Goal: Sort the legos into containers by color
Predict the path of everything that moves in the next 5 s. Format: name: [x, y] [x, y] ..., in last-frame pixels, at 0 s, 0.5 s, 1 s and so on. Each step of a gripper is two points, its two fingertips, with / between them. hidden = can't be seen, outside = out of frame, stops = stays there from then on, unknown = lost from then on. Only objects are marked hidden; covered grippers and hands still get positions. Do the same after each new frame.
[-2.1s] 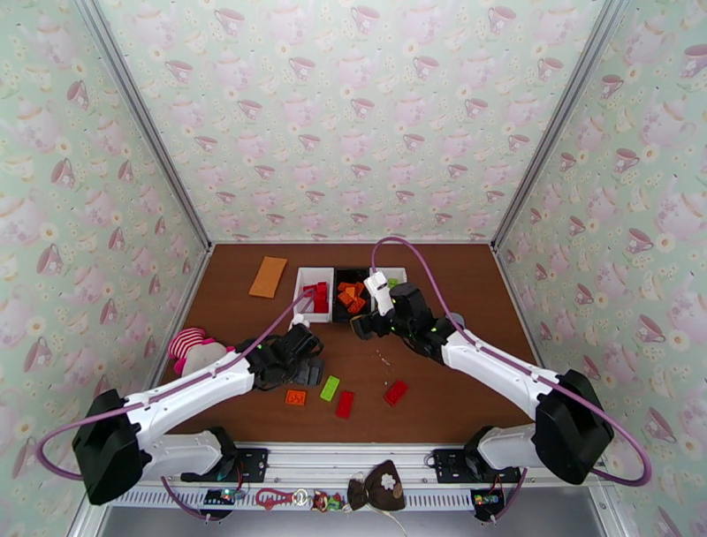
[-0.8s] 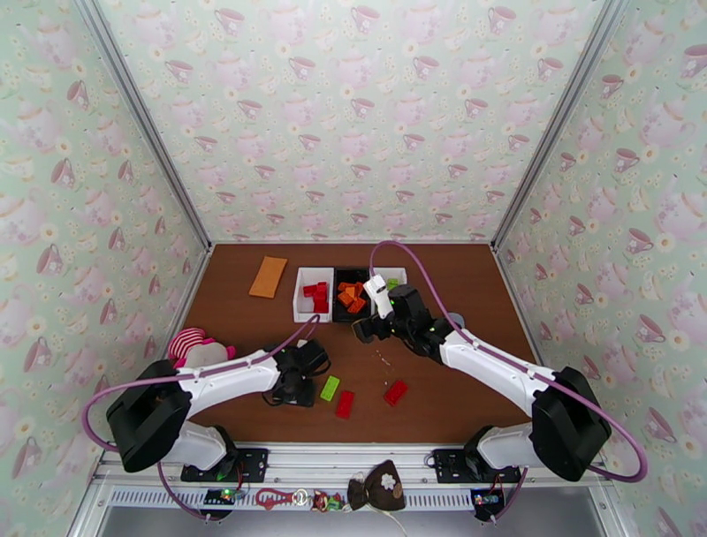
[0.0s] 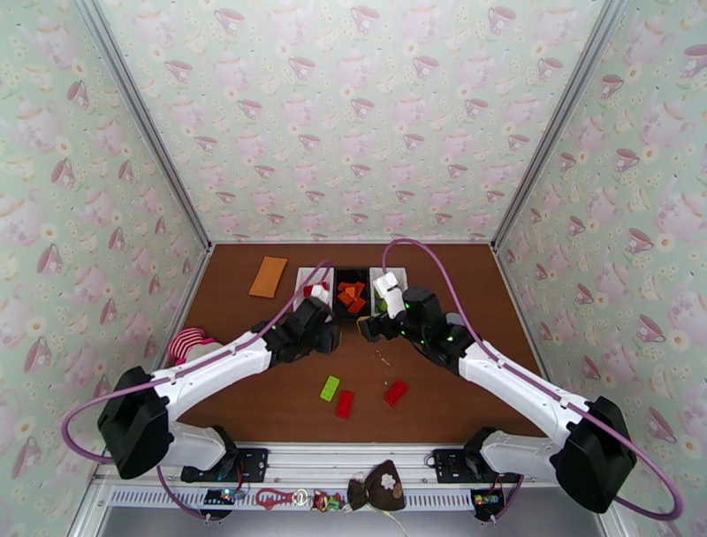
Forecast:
left gripper: [321, 349]/[331, 350] [347, 307]/[356, 307] [348, 306]/[357, 306] [343, 315]/[357, 315] [336, 347]/[355, 342] [331, 390]/[351, 378] [330, 411]/[349, 399] [330, 411]/[349, 399] [330, 411]/[349, 399] [324, 406]/[343, 392] [311, 396]/[328, 377]
right gripper: [368, 339]/[359, 320] [373, 343]/[365, 323] [375, 343]/[367, 323] [379, 344]/[371, 323] [382, 356]/[380, 338] [384, 375]/[390, 365] [380, 394]/[392, 387] [382, 397]/[397, 399] [383, 397]/[395, 400] [373, 368]/[383, 371] [346, 327]/[355, 331]

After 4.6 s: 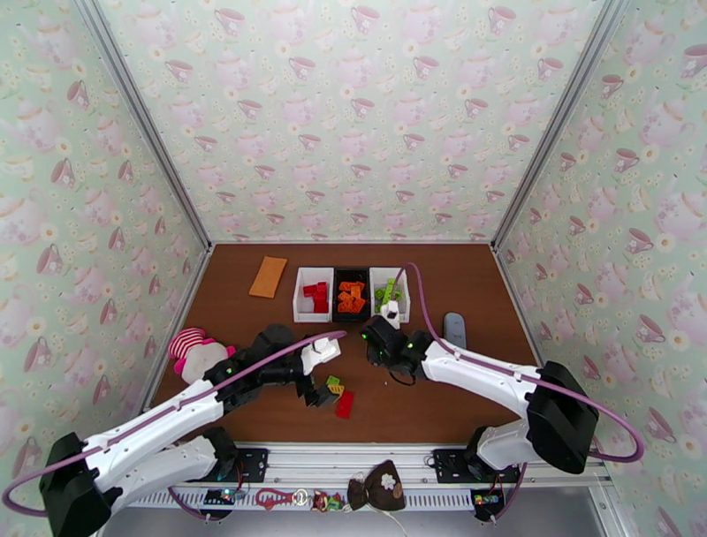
left gripper: [323, 404]/[341, 390] [307, 394]/[323, 373] [299, 387]/[313, 363] [300, 386]/[313, 363] [301, 381]/[313, 359] [299, 370]/[308, 349] [289, 355]/[294, 334] [280, 351]/[284, 329] [279, 351]/[283, 329] [290, 351]/[296, 330] [315, 361]/[324, 340]
right gripper: [370, 360]/[380, 364] [338, 315]/[346, 320] [319, 287]/[327, 293] [313, 280]/[322, 290] [321, 308]/[326, 311] [343, 368]/[335, 352] [334, 408]/[320, 394] [329, 410]/[316, 400] [331, 407]/[319, 399] [339, 395]/[328, 386] [358, 359]/[350, 348]

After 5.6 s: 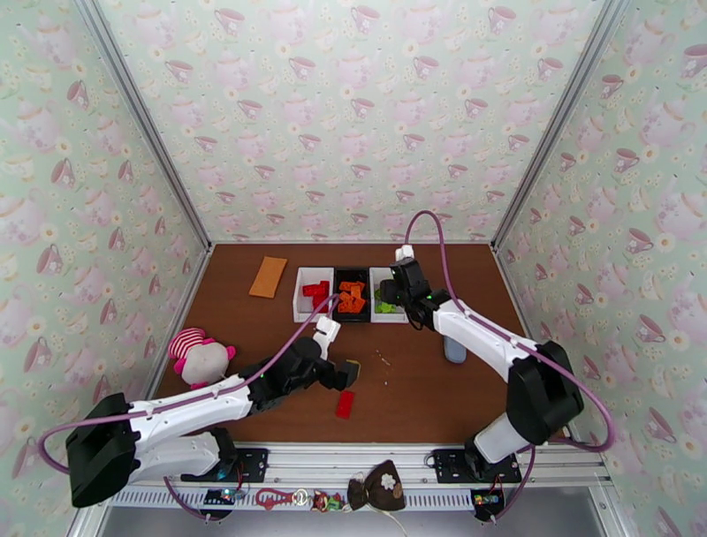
left gripper: [347, 386]/[358, 364] [353, 393]/[367, 371] [353, 391]/[367, 369] [352, 395]/[365, 374] [348, 401]/[361, 386] [344, 405]/[357, 400] [340, 409]/[353, 413] [342, 405]/[354, 409] [322, 365]/[334, 367] [314, 328]/[325, 328] [309, 296]/[320, 296]
right gripper: [384, 299]/[382, 286] [380, 289]/[377, 277] [375, 287]/[373, 271] [381, 301]/[379, 283] [387, 314]/[383, 295] [388, 323]/[384, 304] [390, 331]/[386, 312] [391, 331]/[387, 311] [386, 333]/[381, 313] [372, 335]/[365, 315] [358, 336]/[350, 317]

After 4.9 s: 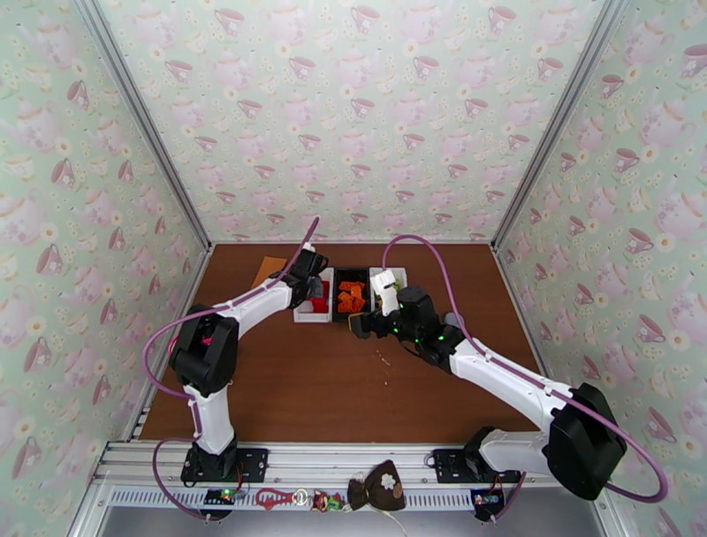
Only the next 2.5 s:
left gripper: [309, 296]/[319, 296] [307, 296]/[321, 296] [294, 316]/[307, 301] [267, 322]/[290, 303] [226, 308]/[273, 306] [220, 315]/[265, 312]
right gripper: [358, 336]/[350, 317] [359, 335]/[351, 315] [376, 329]/[370, 308] [401, 320]/[414, 306] [429, 310]/[476, 313] [433, 307]/[479, 312]

